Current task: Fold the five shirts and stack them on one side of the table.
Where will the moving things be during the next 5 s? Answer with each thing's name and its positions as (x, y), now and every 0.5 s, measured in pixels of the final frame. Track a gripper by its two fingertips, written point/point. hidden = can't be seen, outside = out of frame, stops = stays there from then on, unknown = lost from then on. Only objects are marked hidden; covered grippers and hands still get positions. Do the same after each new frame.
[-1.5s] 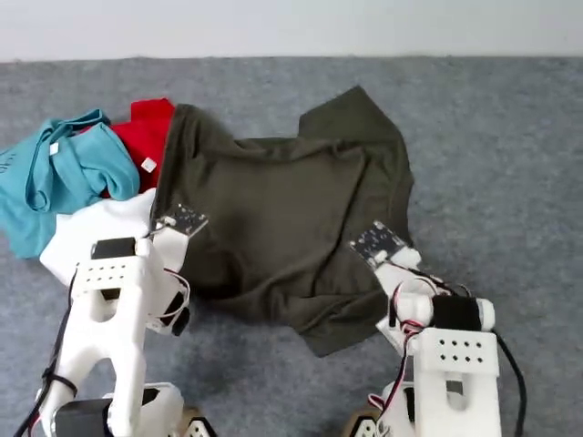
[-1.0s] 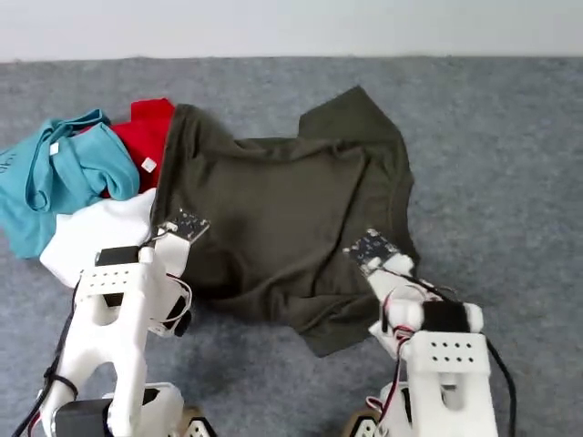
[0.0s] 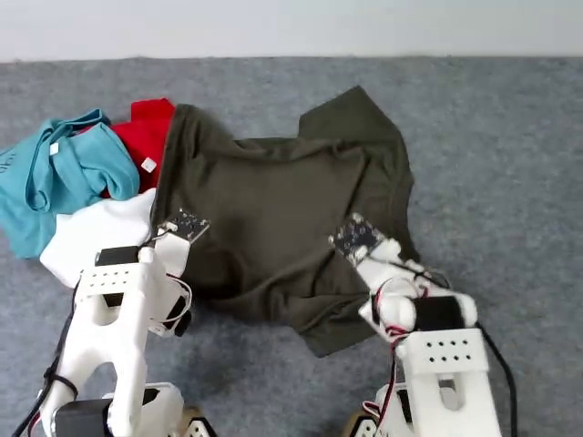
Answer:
dark olive T-shirt: (290, 224) (290, 224) (290, 224) (290, 222) (289, 215) (291, 213) (295, 213) (299, 210) (302, 206) (302, 201) (302, 200)
left gripper: (179, 300)/(162, 289) (179, 300)/(162, 289) (179, 300)/(162, 289) (177, 299)/(162, 289) (172, 285)/(162, 279) (169, 272)/(162, 269) (176, 254)/(169, 250) (192, 217)/(184, 213) (208, 179)/(200, 177) (201, 158)/(187, 154) (189, 197)/(168, 189)
right gripper: (376, 302)/(395, 289) (377, 304)/(392, 294) (378, 306)/(389, 299) (382, 288)/(389, 283) (395, 263)/(402, 257) (404, 252)/(412, 246) (406, 252)/(414, 246) (404, 257)/(412, 250) (403, 261)/(411, 255) stops

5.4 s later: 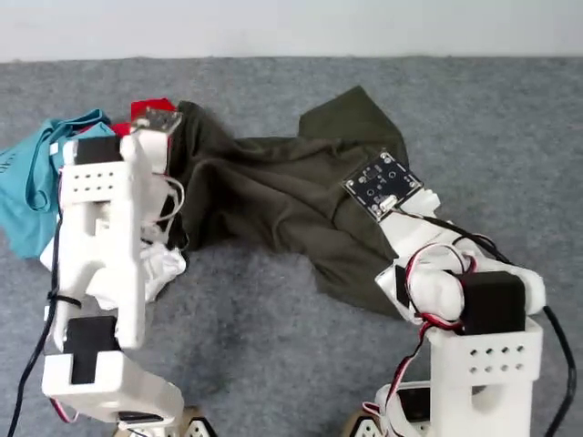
left gripper: (179, 240)/(152, 229) (184, 247)/(163, 239) (185, 249)/(166, 242) (187, 251)/(171, 242) (190, 256)/(178, 248) (190, 261)/(182, 256) (190, 265)/(184, 260) (190, 265)/(184, 260) (190, 264)/(184, 260) (184, 253)/(178, 248) (166, 241)/(159, 237)
right gripper: (399, 269)/(409, 260) (398, 280)/(410, 270) (398, 284)/(411, 274) (398, 284)/(411, 274) (398, 291)/(413, 281) (398, 301)/(417, 291) (396, 302)/(416, 293) (394, 294)/(410, 287) (396, 291)/(405, 286) (407, 269)/(414, 264) (425, 239)/(433, 234)

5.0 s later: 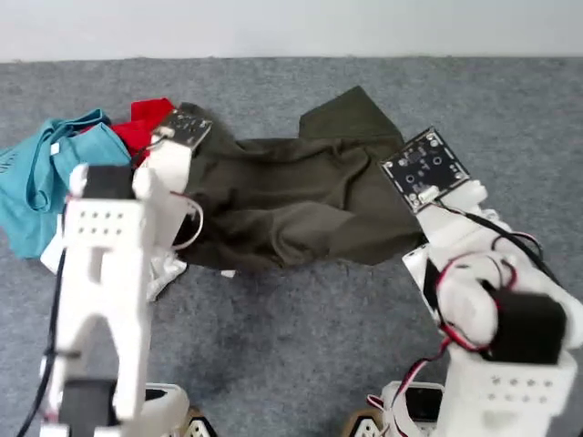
dark olive T-shirt: (297, 194) (293, 199) (300, 215) (303, 228) (299, 239) (297, 230) (295, 226) stops
left gripper: (166, 241)/(159, 237) (99, 240)/(90, 237) (122, 233)/(113, 229) (144, 218)/(136, 214) (166, 191)/(159, 188) (169, 180)/(162, 176) (173, 169)/(163, 166) (177, 160)/(162, 157) (140, 156)/(120, 158) (138, 156)/(118, 157) (142, 161)/(122, 162)
right gripper: (425, 239)/(433, 234) (459, 229)/(468, 224) (460, 233)/(469, 227) (444, 224)/(452, 219) (404, 198)/(411, 194) (388, 161)/(395, 156) (379, 150)/(388, 145) (374, 145)/(389, 139) (397, 182)/(416, 177) (400, 245)/(419, 242) (401, 261)/(414, 261)

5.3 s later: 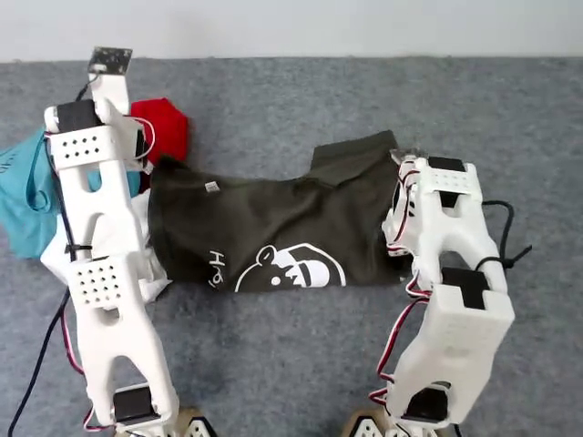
dark olive T-shirt: (295, 227) (320, 245) (344, 260) (352, 264) stops
left gripper: (144, 166)/(124, 167) (155, 184)/(135, 185) (195, 199)/(175, 196) (236, 198)/(217, 191) (243, 193)/(224, 186) stops
right gripper: (403, 264)/(411, 264) (438, 288)/(446, 289) (467, 301)/(475, 304) (476, 304)/(487, 310) (475, 270)/(494, 275) (449, 231)/(470, 232) (436, 212)/(456, 213) (443, 201)/(462, 204) (444, 201)/(455, 202) (446, 201)/(455, 202) (450, 224)/(458, 225)

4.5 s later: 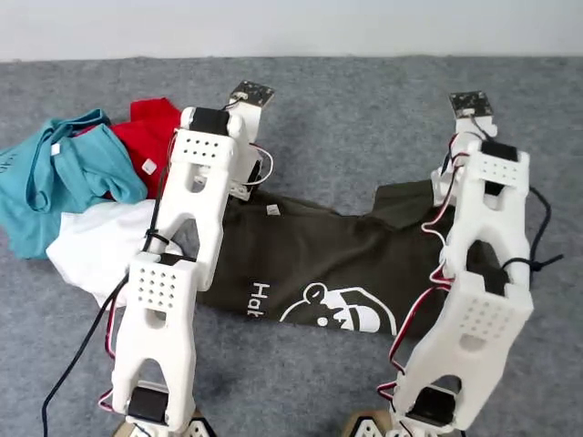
left gripper: (243, 191)/(224, 184) (243, 191)/(224, 184) (243, 191)/(224, 184) (243, 191)/(224, 184) (244, 200)/(226, 193) (242, 208)/(229, 202) stops
right gripper: (446, 201)/(455, 202) (450, 224)/(458, 225) (462, 245)/(470, 246) (457, 265)/(465, 267) (465, 263)/(481, 267) (457, 200)/(478, 204) (446, 178)/(466, 182) (442, 182)/(459, 187) (446, 179)/(458, 182) (450, 181)/(458, 183) (454, 205)/(462, 207)

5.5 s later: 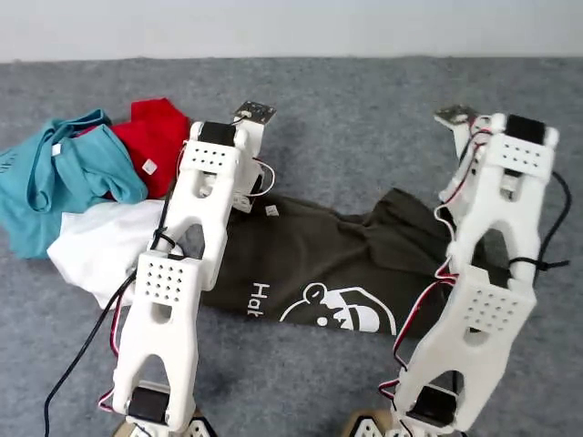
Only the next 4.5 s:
right gripper: (458, 229)/(465, 231) (455, 254)/(465, 257) (441, 256)/(457, 257) (404, 217)/(424, 214) (391, 196)/(410, 193) (392, 193)/(404, 191) (388, 210)/(397, 209) (380, 241)/(390, 239) (369, 244)/(384, 241) (417, 241)/(435, 242)

